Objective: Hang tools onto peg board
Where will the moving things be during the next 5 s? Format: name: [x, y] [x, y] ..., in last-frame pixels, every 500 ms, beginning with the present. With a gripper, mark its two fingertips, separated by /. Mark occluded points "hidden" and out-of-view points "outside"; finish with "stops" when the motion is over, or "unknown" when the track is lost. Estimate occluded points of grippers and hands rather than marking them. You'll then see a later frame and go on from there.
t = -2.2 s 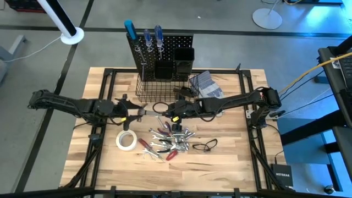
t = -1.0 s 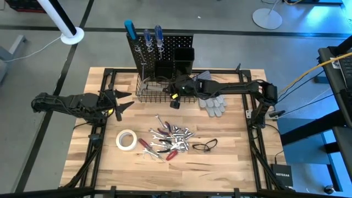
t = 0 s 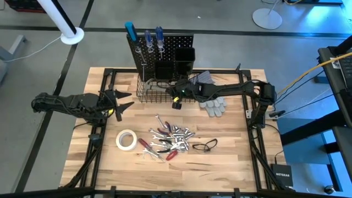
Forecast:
robot's left gripper: [132, 94]/[134, 102] [132, 94]/[134, 102] [132, 94]/[134, 102] [132, 95]/[134, 102] [132, 95]/[134, 102] [132, 95]/[134, 102] [134, 99]/[136, 107] [141, 112]/[141, 119] [146, 125]/[145, 132] [147, 130]/[147, 137] [147, 132]/[146, 139]
robot's right gripper: [169, 92]/[170, 88] [169, 92]/[171, 86] [169, 92]/[172, 83] [180, 96]/[182, 88] [185, 91]/[188, 85] [186, 92]/[188, 86] [182, 112]/[183, 105] [188, 129]/[189, 122] [199, 149]/[199, 141] [204, 151]/[205, 143] [200, 153]/[201, 146]

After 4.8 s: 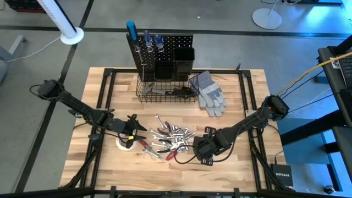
robot's left gripper: [147, 131]/[146, 138] [147, 133]/[146, 140] [147, 133]/[146, 140] [147, 133]/[146, 140] [146, 134]/[145, 141] [146, 132]/[146, 139] [148, 126]/[148, 133] stops
robot's right gripper: [203, 152]/[204, 145] [199, 154]/[201, 147] [200, 150]/[200, 150] [194, 147]/[194, 147] [181, 121]/[181, 120] [172, 82]/[172, 81] [180, 51]/[181, 50] [178, 49]/[179, 48] [179, 51]/[180, 50] [179, 53]/[182, 49] [181, 53]/[185, 48]

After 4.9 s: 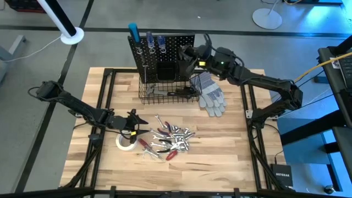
red-handled screwdriver: [150, 150] [150, 150] [150, 150] [150, 150] [150, 150] [150, 150] [150, 150] [150, 149] [150, 148] [151, 146] [156, 141]
robot's left gripper: [148, 124]/[149, 131] [148, 124]/[149, 131] [148, 124]/[149, 131] [148, 124]/[149, 131] [148, 124]/[149, 131] [149, 131]/[147, 139] [146, 138]/[144, 146] [143, 136]/[142, 144] [142, 139]/[142, 142] [144, 136]/[143, 139] [151, 131]/[150, 135]
robot's right gripper: [181, 52]/[184, 47] [182, 58]/[186, 53] [189, 60]/[194, 53] [189, 86]/[191, 77] [185, 127]/[185, 118] [182, 131]/[183, 123] [182, 130]/[183, 122] [182, 130]/[183, 122] [182, 131]/[183, 123] [178, 134]/[179, 126] [173, 141]/[172, 133]

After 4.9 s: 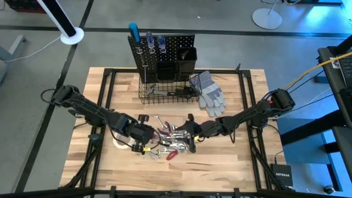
red-handled screwdriver: [156, 141] [156, 138] [156, 137] [156, 129] [156, 120] [156, 111] [153, 112] [151, 113] stops
robot's left gripper: [150, 132]/[149, 136] [151, 129]/[151, 133] [152, 129]/[151, 133] [148, 125]/[148, 130] [144, 113]/[145, 118] [141, 101]/[141, 107] [140, 95]/[141, 106] [150, 107]/[149, 119] [149, 112]/[146, 123] [149, 115]/[148, 119] [143, 108]/[142, 112]
robot's right gripper: [175, 139]/[175, 131] [171, 140]/[172, 132] [173, 135]/[173, 134] [172, 133]/[172, 132] [173, 126]/[173, 125] [167, 112]/[167, 112] [166, 108]/[166, 108] [161, 113]/[161, 112] [158, 115]/[158, 114] [158, 115]/[158, 114] [159, 117]/[159, 110]

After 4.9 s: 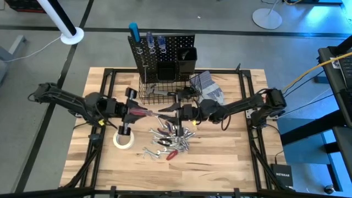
red-handled screwdriver: [147, 113] [158, 112] [168, 112] [171, 109] [175, 106] [192, 60] [192, 51] [191, 46] [190, 48] stops
robot's left gripper: [146, 110]/[145, 114] [150, 106]/[150, 109] [170, 113]/[170, 116] [170, 112]/[170, 116] [149, 108]/[148, 115] [149, 122]/[148, 128] stops
robot's right gripper: [158, 116]/[158, 111] [164, 115]/[164, 105] [164, 116]/[164, 107] [164, 113]/[164, 109] [169, 104]/[170, 99] [188, 54]/[191, 49] [190, 33]/[194, 30] [186, 37]/[190, 34] [188, 38]/[192, 36] [189, 41]/[193, 38] [189, 40]/[197, 35]

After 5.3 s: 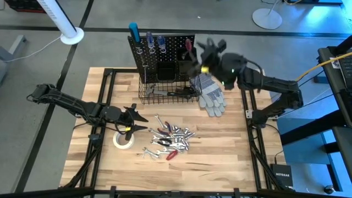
red-handled screwdriver: [189, 51] [189, 51] [187, 52] [185, 52] [183, 53] stops
robot's right gripper: [187, 52]/[195, 44] [183, 111]/[185, 101] [182, 128]/[183, 119] [178, 135]/[178, 126] [171, 139]/[171, 129] [164, 132]/[167, 124] [166, 128]/[169, 122] [168, 128]/[171, 123] [168, 127]/[171, 122] [170, 125]/[171, 124] [170, 124]/[170, 122]

